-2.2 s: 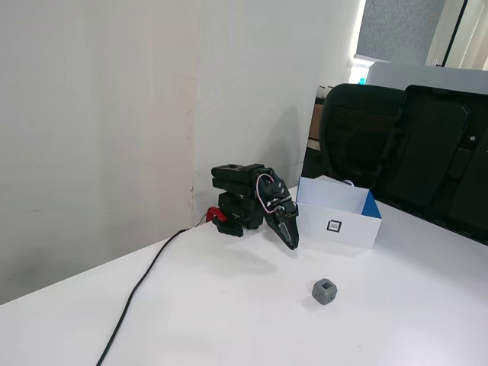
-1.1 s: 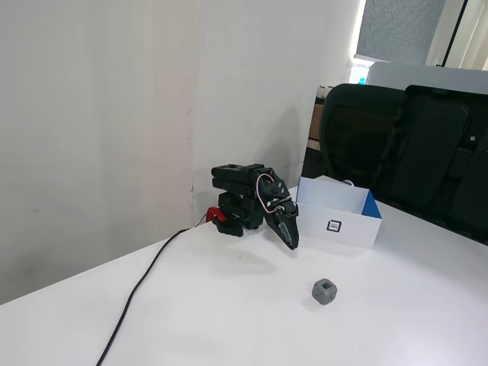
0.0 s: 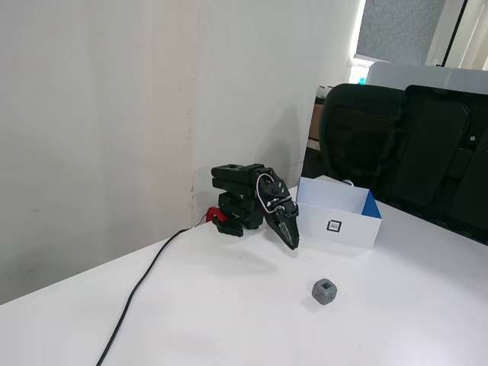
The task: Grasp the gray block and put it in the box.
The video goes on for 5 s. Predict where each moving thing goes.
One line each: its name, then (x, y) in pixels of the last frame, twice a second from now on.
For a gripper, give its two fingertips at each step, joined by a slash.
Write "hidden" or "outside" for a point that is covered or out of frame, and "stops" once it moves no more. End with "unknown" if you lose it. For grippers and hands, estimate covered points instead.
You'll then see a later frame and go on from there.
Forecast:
black robot gripper: (293, 249)/(297, 247) (288, 253)/(292, 251) (292, 250)/(296, 249) (305, 257)/(310, 256) (312, 259)/(317, 258) (315, 263)/(327, 262) (313, 270)/(333, 270) (307, 276)/(327, 278) (305, 282)/(326, 285) (306, 285)/(325, 288) (309, 287)/(324, 288)

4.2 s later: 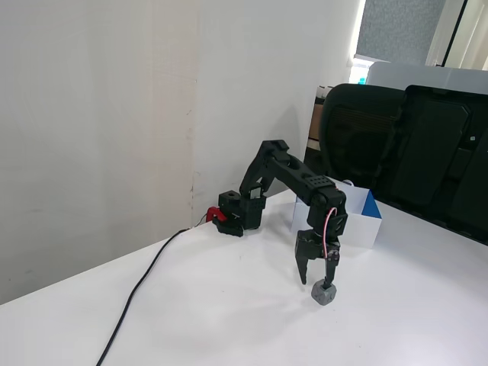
gray block: (323, 292) (323, 292) (322, 292) (324, 285) (338, 247) (351, 210) (349, 185) (335, 190) hidden hidden hidden
black robot gripper: (304, 284)/(326, 288) (307, 286)/(325, 288) (310, 288)/(324, 288) (316, 282)/(326, 280) (331, 249)/(339, 243) (346, 215)/(352, 206) (343, 190)/(349, 180) (332, 181)/(339, 175) (330, 183)/(337, 181) (337, 191)/(341, 190) (331, 203)/(336, 201)

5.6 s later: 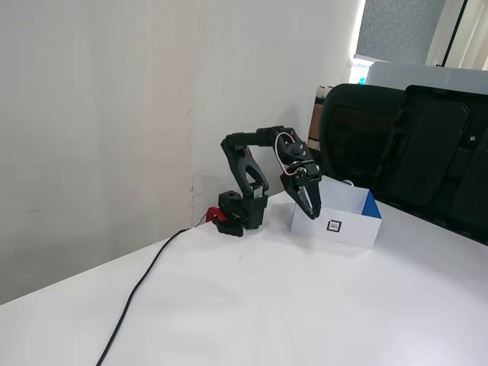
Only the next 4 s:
black robot gripper: (313, 220)/(317, 217) (304, 231)/(308, 229) (295, 242)/(299, 240) (290, 249)/(294, 247) (286, 251)/(290, 249) stops

